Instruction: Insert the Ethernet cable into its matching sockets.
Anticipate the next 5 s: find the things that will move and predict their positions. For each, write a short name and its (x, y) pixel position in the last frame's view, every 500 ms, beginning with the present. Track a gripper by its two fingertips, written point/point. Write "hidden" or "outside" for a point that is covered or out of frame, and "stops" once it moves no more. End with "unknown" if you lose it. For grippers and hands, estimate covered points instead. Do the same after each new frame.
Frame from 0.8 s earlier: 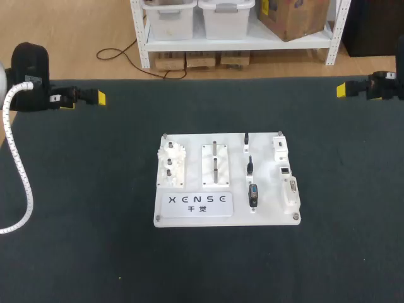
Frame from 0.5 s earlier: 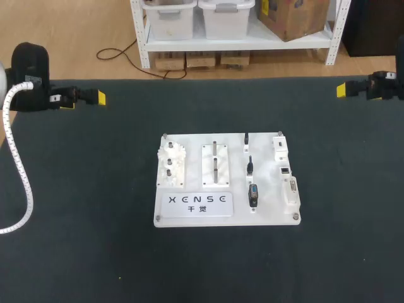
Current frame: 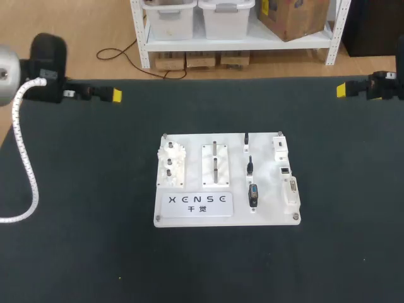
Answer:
robot's left gripper: (90, 94)/(118, 97) (139, 97)/(157, 116) (170, 119)/(171, 151) (172, 137)/(173, 169) stops
robot's right gripper: (340, 94)/(367, 96) (340, 94)/(367, 96) (340, 94)/(367, 96) (340, 94)/(367, 96) (340, 94)/(367, 96) (338, 95)/(365, 97) (288, 117)/(320, 117) (249, 147)/(288, 148) (238, 162)/(277, 160) (237, 166)/(267, 163) (246, 166)/(258, 165)

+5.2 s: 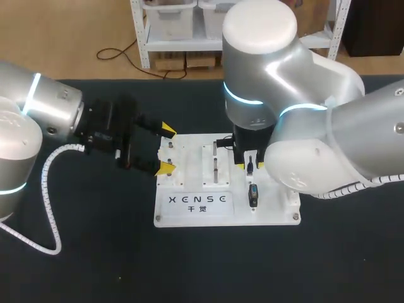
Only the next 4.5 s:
black Ethernet cable plug: (250, 166) (251, 165) (265, 154) (279, 155) (285, 158) (286, 159) (286, 160) (287, 161) stops
robot's right gripper: (246, 167)/(258, 166) (249, 166)/(254, 165) (260, 152)/(265, 152) (279, 155)/(285, 155) (286, 159)/(291, 159) (285, 161)/(291, 160) (285, 160)/(290, 160) (285, 160)/(290, 160) (285, 163)/(291, 162) (285, 164)/(291, 163)

